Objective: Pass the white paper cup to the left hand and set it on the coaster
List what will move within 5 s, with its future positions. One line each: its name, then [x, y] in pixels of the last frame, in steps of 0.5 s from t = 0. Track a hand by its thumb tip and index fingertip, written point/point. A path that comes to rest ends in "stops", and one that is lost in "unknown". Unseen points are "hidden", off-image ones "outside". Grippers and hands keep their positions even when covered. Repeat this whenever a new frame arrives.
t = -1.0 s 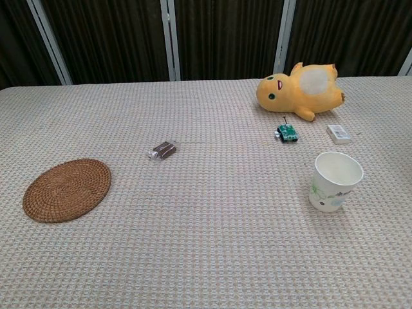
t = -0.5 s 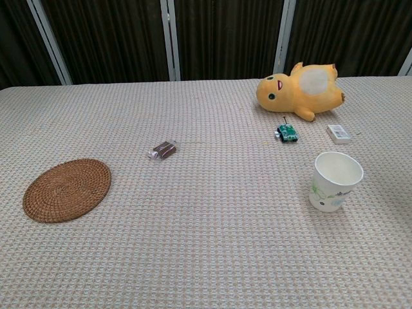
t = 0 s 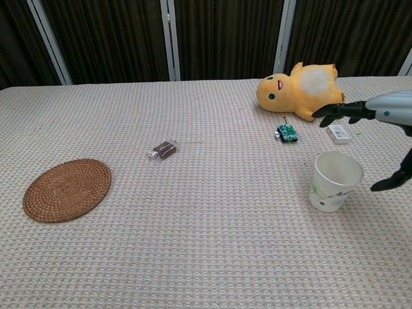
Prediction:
white paper cup: [335, 182] [337, 183] [304, 155] [216, 149] [201, 171] [201, 171] [201, 171] [201, 171] [201, 171] [201, 167] [160, 144]
left robot hand: outside outside outside outside outside outside [81, 148]/[124, 73] [169, 171]/[215, 118] [180, 183]/[221, 141] [187, 176]/[215, 146] [149, 153]/[170, 125]
right robot hand: [373, 189]/[313, 116] [346, 192]/[310, 154] [312, 162]/[279, 129] [223, 153]/[198, 121] [229, 178]/[189, 120] [288, 143]/[237, 71] outside outside outside outside outside

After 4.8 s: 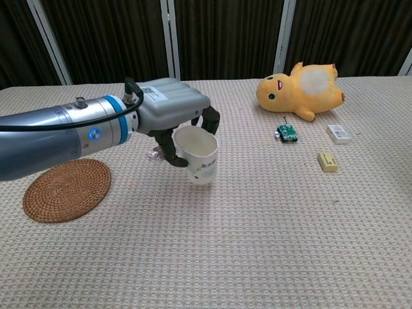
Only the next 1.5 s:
white paper cup: [198, 154] [102, 129] [64, 154] [65, 164]
left robot hand: [187, 164]/[210, 135] [91, 138]/[111, 109] [53, 163]/[71, 135] [42, 175]/[86, 126]

